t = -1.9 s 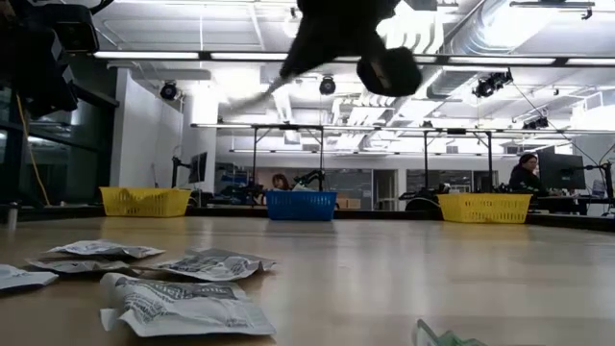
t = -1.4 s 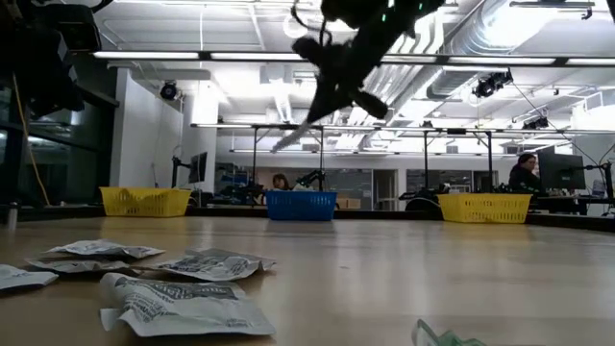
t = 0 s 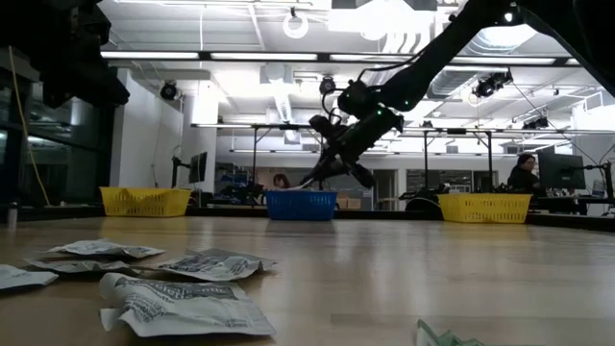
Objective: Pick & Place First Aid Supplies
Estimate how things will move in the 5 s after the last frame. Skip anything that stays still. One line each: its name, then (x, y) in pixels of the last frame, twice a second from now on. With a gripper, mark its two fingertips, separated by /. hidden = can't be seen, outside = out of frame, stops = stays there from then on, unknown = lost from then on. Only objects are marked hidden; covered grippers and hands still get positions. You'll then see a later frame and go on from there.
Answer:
green and white packet: (454, 342) (454, 342) (454, 342) (454, 342) (454, 342) (454, 342) (454, 342) (454, 342) (464, 338) (474, 336) (392, 293)
robot's left gripper: (127, 86)/(129, 82) (127, 86)/(129, 82) (113, 85)/(113, 80) (103, 83)/(101, 77) (99, 82)/(96, 76) (99, 82)/(96, 76) (94, 82)/(91, 76) stops
robot's right gripper: (310, 177)/(311, 178) (318, 149)/(327, 160) (361, 105)/(374, 115) (390, 49)/(413, 66) (504, 1)/(567, 32) outside outside outside outside outside outside

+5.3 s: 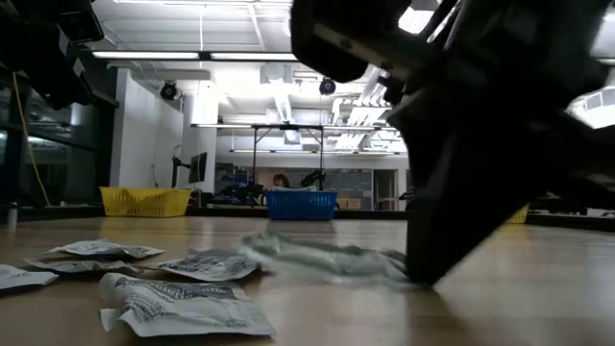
green and white packet: (329, 260) (299, 185) (278, 157) (293, 151) (299, 164) (299, 180) (300, 189) stops
robot's left gripper: (89, 84)/(86, 78) (90, 84)/(86, 77) (90, 83)/(87, 77) (99, 82)/(97, 76) (119, 86)/(119, 81) (124, 86)/(125, 80) (124, 85)/(126, 80) (120, 84)/(121, 78) (115, 79)/(114, 72) (158, 67)/(156, 58) (194, 86)/(193, 74)
robot's right gripper: (411, 285)/(411, 285) (355, 168)/(356, 168) (308, 141)/(309, 141) (307, 137)/(307, 137) (318, 148)/(318, 148) (316, 172)/(316, 172) (309, 166)/(318, 174) (311, 111)/(321, 124) (306, 78)/(321, 99) (305, 96)/(307, 98) (261, 126)/(262, 126)

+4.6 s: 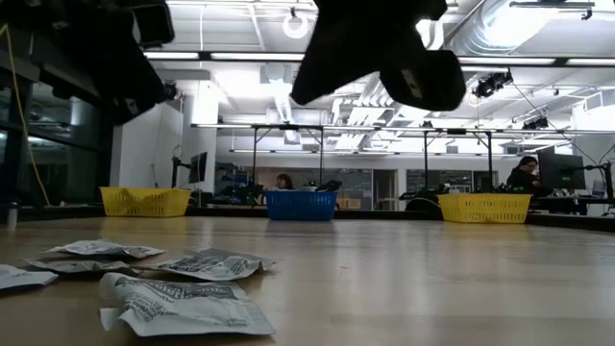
white printed sachet: (211, 264) (211, 264) (211, 264) (214, 264) (211, 261) (194, 251) (194, 249) (204, 244) (196, 245) (188, 246) (195, 236)
white printed sachet: (183, 306) (183, 306) (183, 306) (178, 306) (170, 306) (149, 307) (152, 300) (153, 299) (143, 307) (134, 315) (130, 318)
robot's left gripper: (164, 73)/(162, 63) (197, 95)/(198, 82) (200, 128)/(205, 114) (225, 135)/(230, 121) (214, 153)/(220, 140) (195, 148)/(203, 134) (176, 151)/(183, 136) (181, 202)/(195, 177) (174, 198)/(200, 138) (176, 196)/(200, 132) (173, 211)/(193, 165)
robot's right gripper: (302, 96)/(302, 97) (239, 148)/(239, 148) (242, 247)/(242, 247) (232, 247)/(232, 247) (241, 260)/(241, 260) (231, 271)/(231, 271) (224, 266)/(225, 266) (221, 266)/(221, 266) (224, 274)/(224, 274) (224, 274)/(224, 274) (211, 263)/(211, 263)

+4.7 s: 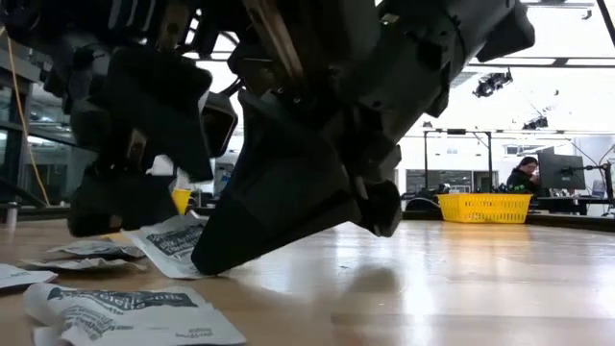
white printed sachet: (184, 246) (203, 230) (221, 213) (201, 167) (182, 139) (172, 170) (165, 180) hidden hidden hidden hidden
robot's left gripper: (185, 196)/(210, 130) (176, 199)/(180, 191) (209, 172)/(209, 171) (198, 128)/(198, 128) (179, 130)/(179, 130) (168, 152)/(168, 152) (158, 163)/(158, 163) (154, 167)/(165, 166) (157, 163)/(170, 161) (160, 159)/(173, 156) (165, 156)/(178, 152)
robot's right gripper: (212, 264)/(212, 264) (211, 264)/(211, 264) (223, 158)/(223, 159) (291, 69)/(291, 69) (289, 95)/(289, 95) (292, 107)/(292, 107) (293, 108)/(293, 108) (294, 108)/(294, 108) (296, 98)/(296, 98) (298, 93)/(298, 93) (301, 97)/(301, 97)

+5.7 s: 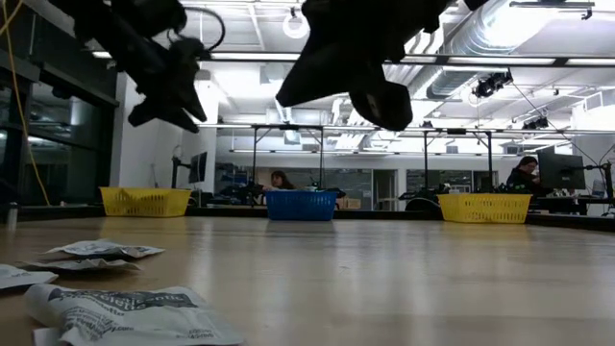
white printed sachet: (130, 318) (130, 318) (130, 318) (126, 319) (134, 321) (217, 312) (268, 305) (306, 277) (312, 270) (303, 273) (282, 262)
robot's left gripper: (199, 119)/(207, 109) (167, 98)/(173, 85) (141, 96)/(145, 80) (147, 101)/(152, 85) (146, 102)/(151, 86) (147, 102)/(153, 86) (147, 102)/(153, 86) (147, 101)/(153, 85) (145, 102)/(150, 87) stops
robot's right gripper: (282, 99)/(282, 99) (271, 55)/(272, 62) (293, 25)/(286, 64) (88, 202)/(112, 214) outside outside outside (313, 138)/(313, 144) (391, 207)/(346, 203) (362, 282)/(323, 267) (360, 338)/(351, 330)

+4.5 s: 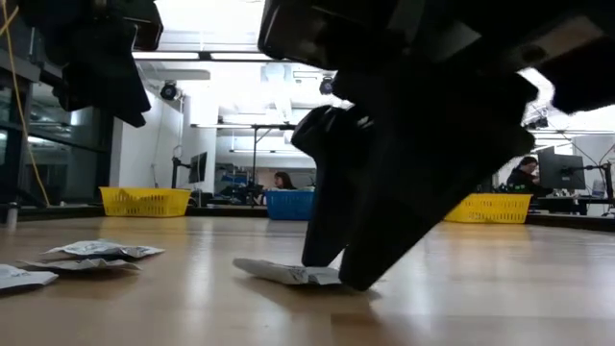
white printed sachet: (302, 273) (281, 261) (276, 161) (266, 111) (254, 69) (247, 54) (230, 68) (201, 99) (171, 129) (156, 145) hidden
robot's left gripper: (144, 103)/(149, 87) (142, 105)/(148, 89) (168, 76)/(174, 55) (227, 24)/outside (238, 37)/(248, 14) (237, 42)/(246, 20) (240, 50)/(240, 49) (229, 92)/(229, 92) (181, 128)/(181, 128) (143, 135)/(143, 135) (129, 144)/(138, 144)
robot's right gripper: (363, 290)/(325, 274) (358, 337)/(351, 331) (305, 193)/(305, 193) (274, 92)/(275, 92) (261, 62)/(261, 62) (247, 53)/(247, 53) (250, 59)/(253, 61) (293, 79)/(308, 90) (305, 82)/(321, 92) (305, 90)/(322, 99) (305, 91)/(322, 101)

